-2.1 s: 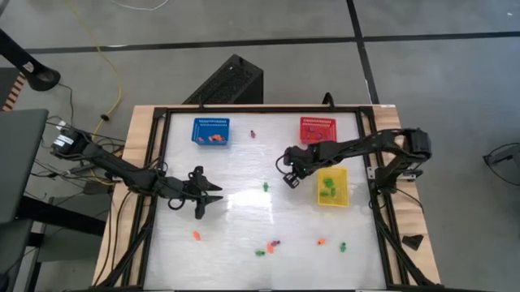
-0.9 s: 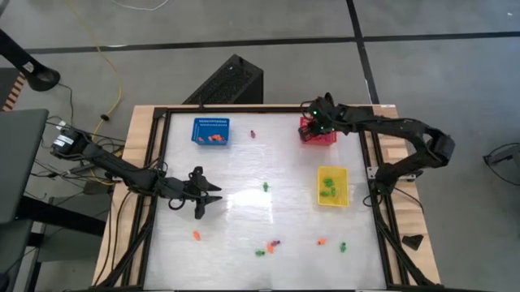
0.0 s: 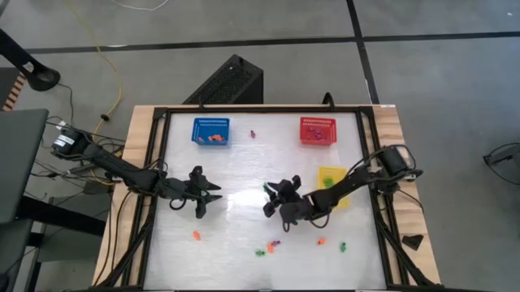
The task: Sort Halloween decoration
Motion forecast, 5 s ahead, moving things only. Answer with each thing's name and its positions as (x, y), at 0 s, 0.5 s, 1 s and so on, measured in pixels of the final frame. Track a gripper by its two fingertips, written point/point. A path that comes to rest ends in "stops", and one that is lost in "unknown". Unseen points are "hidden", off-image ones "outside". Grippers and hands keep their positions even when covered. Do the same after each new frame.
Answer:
small green toy: (266, 187) (266, 187) hidden hidden (264, 191) (264, 191) (264, 190) (271, 187) (311, 180) (328, 182) (328, 183)
robot's right gripper: (264, 185)/(268, 182) (258, 189)/(265, 183) (261, 190)/(265, 185) (261, 187)/(261, 186) (260, 194)/(264, 189) (260, 196)/(267, 187) (264, 192)/(267, 189) (264, 187)/(265, 185) (315, 179)/(317, 177) (334, 175)/(337, 173) (333, 186)/(341, 178)

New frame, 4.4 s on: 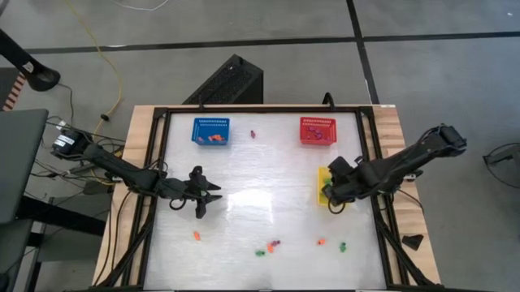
small orange toy: (321, 242) hidden hidden (321, 242) hidden (300, 243) (268, 203) (262, 189) (262, 188) (262, 188) (255, 181)
robot's right gripper: (334, 175)/(337, 173) (333, 183)/(341, 175) (311, 221)/(315, 211) (321, 250)/(321, 239) (322, 249)/(321, 238) (312, 242)/(312, 242) (257, 200)/(257, 199) (255, 173)/(255, 171) (256, 190)/(256, 187) (258, 189)/(262, 179) (260, 194)/(263, 189)

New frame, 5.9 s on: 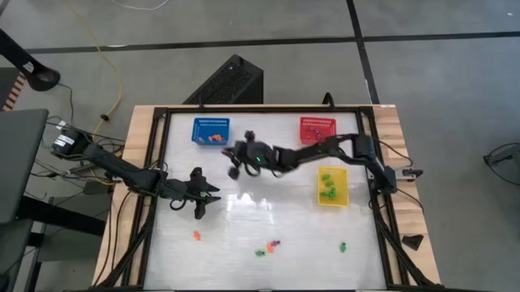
small orange toy: (224, 151) (215, 137) stops
small green toy: (201, 192) (201, 192) hidden hidden (201, 192) (201, 192) (201, 192) (201, 191) (201, 191) (207, 195) (234, 199)
robot's left gripper: (220, 190)/(221, 197) (220, 191)/(221, 198) (219, 197)/(219, 204) (225, 226)/(221, 235) (264, 249)/(259, 257) (265, 245)/(260, 252) (216, 213)/(214, 221) (203, 189)/(205, 196) (200, 186)/(202, 192) (205, 191)/(205, 192) (223, 193)/(223, 194)
robot's right gripper: (225, 152)/(226, 150) (210, 134)/(215, 127) (229, 156)/(233, 143) (265, 211)/(267, 192) (273, 207)/(276, 188) (276, 212)/(278, 193) (276, 209)/(278, 191) (274, 205)/(277, 187) stops

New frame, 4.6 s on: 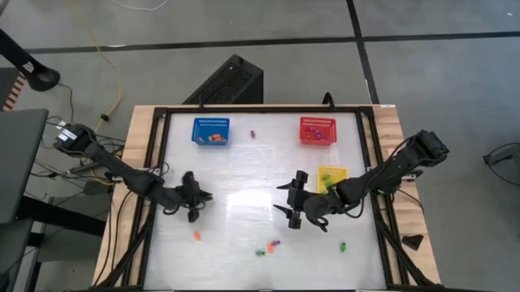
small green toy: (209, 195) (241, 200) (275, 200) (313, 195) (328, 193) stops
robot's left gripper: (211, 195)/(211, 196) (228, 194)/(228, 195) (282, 203)/(282, 204) (319, 195)/(319, 195) (330, 188)/(330, 190) (328, 188)/(327, 196) (274, 173)/(272, 181) (256, 154)/(254, 162) (254, 130)/(255, 137) (254, 128)/(254, 136) (252, 128)/(251, 135)
robot's right gripper: (274, 204)/(277, 186) (270, 207)/(273, 189) (275, 228)/(275, 206) (291, 239)/(293, 217) (291, 238)/(292, 216) (288, 234)/(290, 212) (288, 235)/(290, 214) (282, 225)/(284, 204) stops

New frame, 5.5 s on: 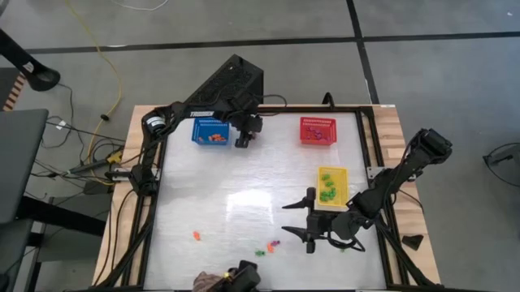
small purple toy: (253, 134) hidden hidden hidden hidden hidden hidden hidden hidden (317, 133) (317, 133)
robot's left gripper: (253, 135)/(251, 141) (249, 139)/(249, 140) (264, 142)/(264, 142) (300, 124)/(300, 124) (309, 123)/(309, 123) (308, 127)/(308, 128) (310, 119)/(307, 127) (264, 110)/(263, 120) (223, 145)/(223, 154) (226, 199)/(223, 209) (222, 201)/(220, 212)
robot's right gripper: (282, 226)/(283, 206) (281, 226)/(282, 206) (283, 224)/(285, 204) (284, 226)/(285, 205) (284, 227)/(285, 206) (286, 230)/(287, 210) (287, 233)/(288, 212) (292, 235)/(293, 214) (282, 239)/(280, 218) (275, 256)/(271, 237) (273, 252)/(272, 237)

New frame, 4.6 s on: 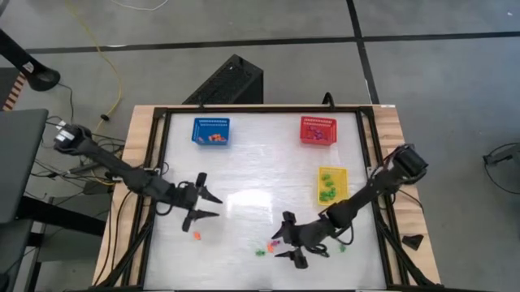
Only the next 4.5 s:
small purple toy: (275, 243) (275, 243) (275, 242) (278, 234) hidden hidden hidden (306, 131) stops
robot's right gripper: (274, 255)/(271, 237) (274, 250)/(273, 236) (278, 242)/(277, 240) (279, 220)/(279, 217) (291, 162)/(292, 160) (305, 131)/(307, 129) (310, 131)/(315, 126) (299, 142)/(307, 134) (282, 217)/(282, 203) (268, 251)/(265, 237)

